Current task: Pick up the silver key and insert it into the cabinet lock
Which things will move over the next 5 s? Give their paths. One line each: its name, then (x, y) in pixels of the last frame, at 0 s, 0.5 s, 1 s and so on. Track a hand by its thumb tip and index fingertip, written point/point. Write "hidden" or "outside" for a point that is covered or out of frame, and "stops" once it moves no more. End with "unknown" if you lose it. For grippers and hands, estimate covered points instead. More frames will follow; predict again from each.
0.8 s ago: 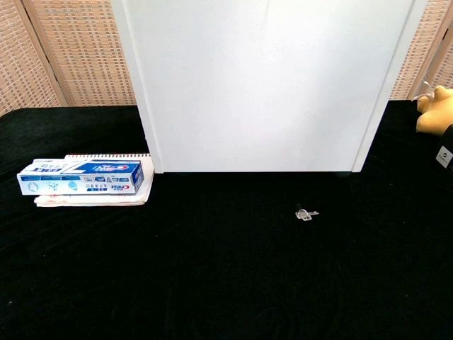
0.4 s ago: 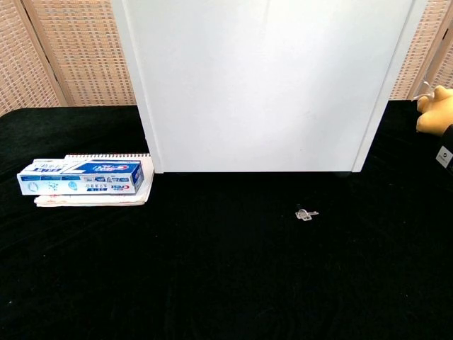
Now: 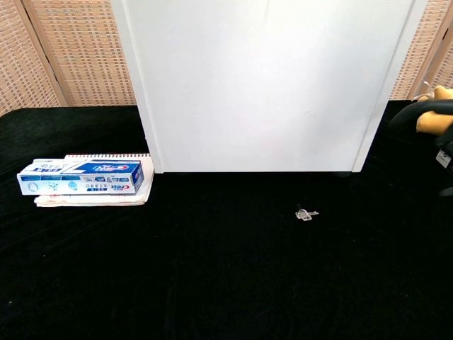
silver keys on a ring: (306, 214) (306, 214) (306, 214) (306, 214) (306, 214) (306, 214) (306, 216) (303, 219) (300, 217) (297, 211) (296, 201)
right robot hand: (440, 193)/(389, 127) (352, 198)/(332, 171) (322, 208)/(311, 195) (309, 215)/(301, 207) (304, 215)/(298, 209) (306, 216)/(300, 210) (308, 220)/(302, 213) (307, 221)/(304, 215) (305, 220)/(302, 214) (303, 212)/(301, 207) (303, 200)/(301, 196)

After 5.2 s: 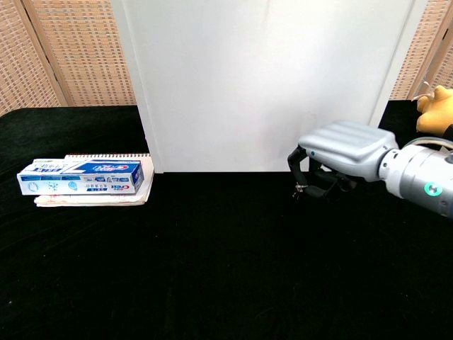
silver keys on a ring: (299, 191) (303, 164) (311, 97) (293, 26) (273, 2) (271, 4) (269, 6) (269, 6) (272, 5) (280, 7) (270, 13)
right robot hand: (305, 189)/(303, 185) (319, 158)/(314, 154) (331, 83)/(326, 80) (317, 11)/(311, 10) outside outside outside outside outside outside outside

